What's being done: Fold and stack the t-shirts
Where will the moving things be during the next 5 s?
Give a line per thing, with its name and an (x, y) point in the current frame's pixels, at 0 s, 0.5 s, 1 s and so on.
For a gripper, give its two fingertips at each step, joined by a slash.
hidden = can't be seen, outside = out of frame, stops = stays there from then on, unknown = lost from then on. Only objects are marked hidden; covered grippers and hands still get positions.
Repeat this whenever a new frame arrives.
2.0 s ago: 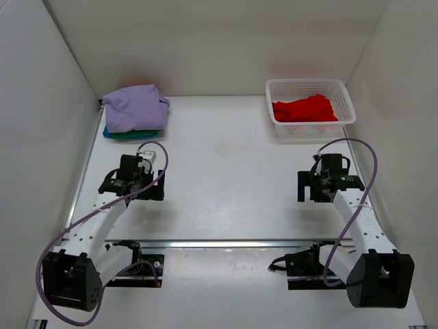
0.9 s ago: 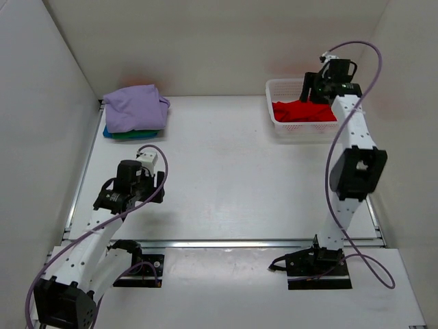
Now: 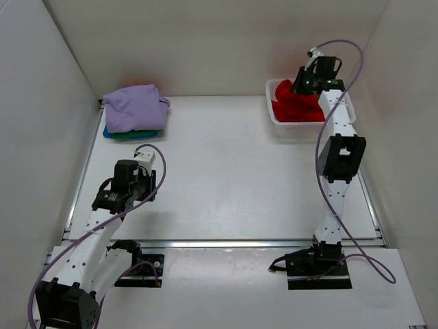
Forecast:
red t-shirt: (299, 105) (282, 91) (229, 197) (226, 205) (226, 205) (226, 205) (226, 178) (251, 140) (205, 169) (159, 194) (159, 195)
robot's left gripper: (148, 188)/(157, 190) (151, 188)/(157, 189) (149, 185)/(149, 185) (168, 177)/(173, 178) (217, 210)/(223, 212) (222, 216)/(229, 217) (199, 146)/(199, 146) (127, 99)/(127, 99) (120, 111)/(120, 111) (135, 125)/(135, 125) (137, 130)/(137, 130)
robot's right gripper: (291, 88)/(291, 88) (323, 55)/(323, 55) (226, 131)/(228, 130) (242, 163)/(250, 160) (241, 217)/(249, 215) (235, 247)/(243, 243) (247, 185)/(247, 185) (339, 110)/(339, 110) (332, 125)/(332, 125) (234, 205)/(239, 201) (199, 229)/(206, 222)

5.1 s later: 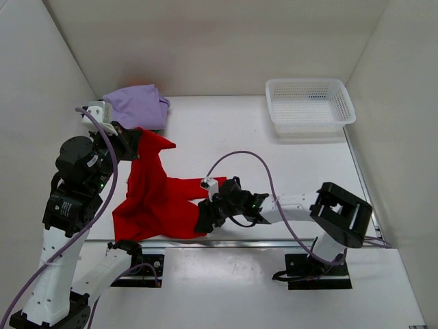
red t-shirt: (159, 195) (183, 188) (223, 176) (224, 180) (218, 183) (218, 183) (213, 180) (201, 162) (198, 147) (208, 177) (194, 125)
robot's left gripper: (137, 130)/(137, 130) (139, 131)/(139, 131) (134, 134)/(134, 134) (145, 137)/(145, 137) (150, 143)/(150, 143) (151, 148)/(151, 148) (150, 150)/(150, 150) (126, 88)/(126, 88) (52, 89)/(52, 89) (127, 91)/(127, 91) (97, 19)/(97, 19)
robot's right gripper: (194, 230)/(200, 224) (217, 190)/(217, 190) (300, 138)/(300, 138) (295, 113)/(302, 113) (230, 217)/(237, 211) (211, 239)/(220, 230) (214, 230)/(214, 230) (286, 114)/(286, 114) (316, 117)/(316, 117) (282, 109)/(282, 109) (285, 65)/(285, 65)

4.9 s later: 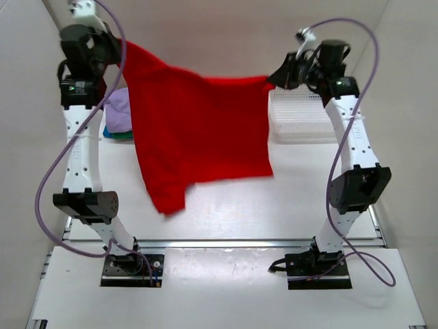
red t-shirt: (192, 126) (198, 121) (219, 167) (221, 176) (222, 180) (206, 167) (196, 158) (208, 139) (195, 112) (209, 153) (217, 175)
robot's left gripper: (114, 35)/(114, 35) (120, 90)/(120, 90) (168, 197)/(168, 197) (170, 220)/(170, 220) (166, 231)/(166, 231) (133, 153)/(133, 153) (94, 90)/(94, 90) (142, 65)/(142, 65) (94, 51)/(94, 51) (169, 196)/(169, 196) (171, 221)/(171, 221)
robot's right gripper: (270, 78)/(270, 78) (293, 105)/(293, 105) (283, 199)/(283, 199) (284, 225)/(284, 225) (286, 232)/(286, 232) (304, 156)/(304, 156) (307, 113)/(307, 113) (271, 95)/(271, 95) (299, 89)/(299, 89) (281, 173)/(281, 173) (285, 216)/(285, 216)

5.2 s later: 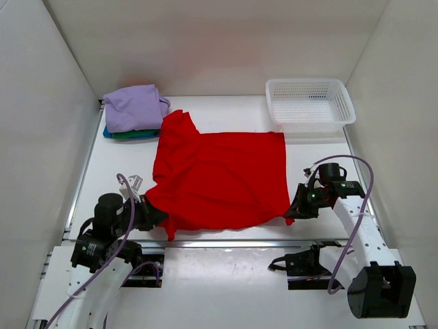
red t-shirt: (217, 177) (214, 169) (214, 168) (214, 167) (214, 167) (214, 167) (215, 167) (222, 163) (225, 167) (228, 173) (229, 180)
robot's left gripper: (167, 213)/(167, 213) (155, 179)/(155, 179) (150, 164)/(150, 164) (142, 155)/(154, 153) (146, 190)/(155, 187) (143, 197)/(151, 194) (146, 198)/(146, 198) (148, 187)/(148, 187) (154, 188)/(154, 188) (150, 189)/(150, 189) (142, 199)/(151, 199)
robot's right gripper: (286, 216)/(286, 216) (288, 194)/(288, 194) (282, 187)/(282, 187) (285, 169)/(295, 172) (277, 198)/(287, 204) (274, 198)/(283, 204) (279, 201)/(279, 201) (302, 192)/(302, 192) (304, 204)/(304, 204) (305, 208)/(305, 208) (304, 219)/(306, 219)

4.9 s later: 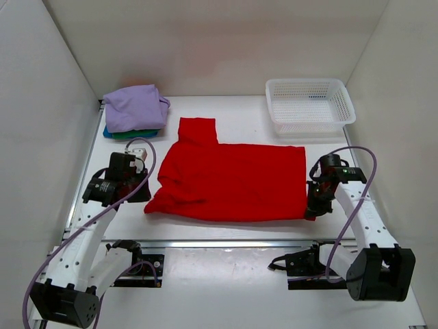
red t-shirt: (229, 178) (229, 184) (229, 184) (228, 185) (226, 190) (226, 191) (226, 191) (226, 191) (226, 191) (225, 190) (223, 188)
robot's left gripper: (144, 195)/(150, 195) (143, 190)/(152, 190) (170, 170)/(171, 170) (170, 176)/(171, 176) (159, 194)/(160, 194) (163, 151)/(173, 151) (171, 141)/(180, 141) (175, 145)/(175, 145) (175, 145)/(175, 145) (173, 133)/(173, 133) (169, 145)/(169, 145)
robot's right gripper: (305, 216)/(305, 216) (301, 218)/(310, 220) (277, 189)/(282, 190) (266, 200)/(271, 201) (265, 206)/(271, 207) (266, 186)/(278, 187) (281, 159)/(297, 164) (286, 158)/(302, 164) (290, 150)/(301, 154) (291, 150)/(291, 150) (297, 145)/(297, 145)

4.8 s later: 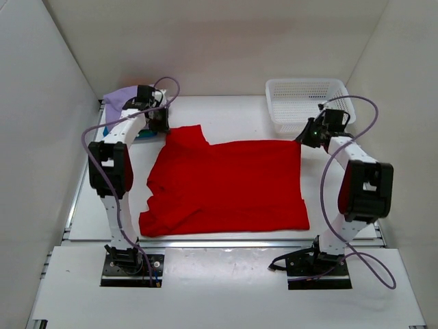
red t-shirt: (222, 184) (224, 196) (224, 201) (224, 204) (224, 204) (224, 204) (232, 191) (230, 178) (223, 173) stops
robot's left gripper: (170, 129)/(170, 129) (164, 166)/(164, 166) (161, 184)/(161, 184) (159, 184)/(159, 184) (155, 188)/(161, 188) (171, 199)/(172, 199) (194, 172)/(195, 172) (220, 131)/(221, 131) (218, 122)/(219, 122) (203, 130)/(210, 130) (190, 220)/(198, 221)
robot's right gripper: (297, 140)/(297, 140) (293, 169)/(293, 169) (296, 180)/(296, 180) (300, 187)/(300, 187) (301, 189)/(306, 192) (283, 180)/(283, 180) (283, 192)/(283, 192) (249, 211)/(249, 211) (222, 218)/(222, 218) (229, 178)/(236, 180) (251, 224)/(260, 225)

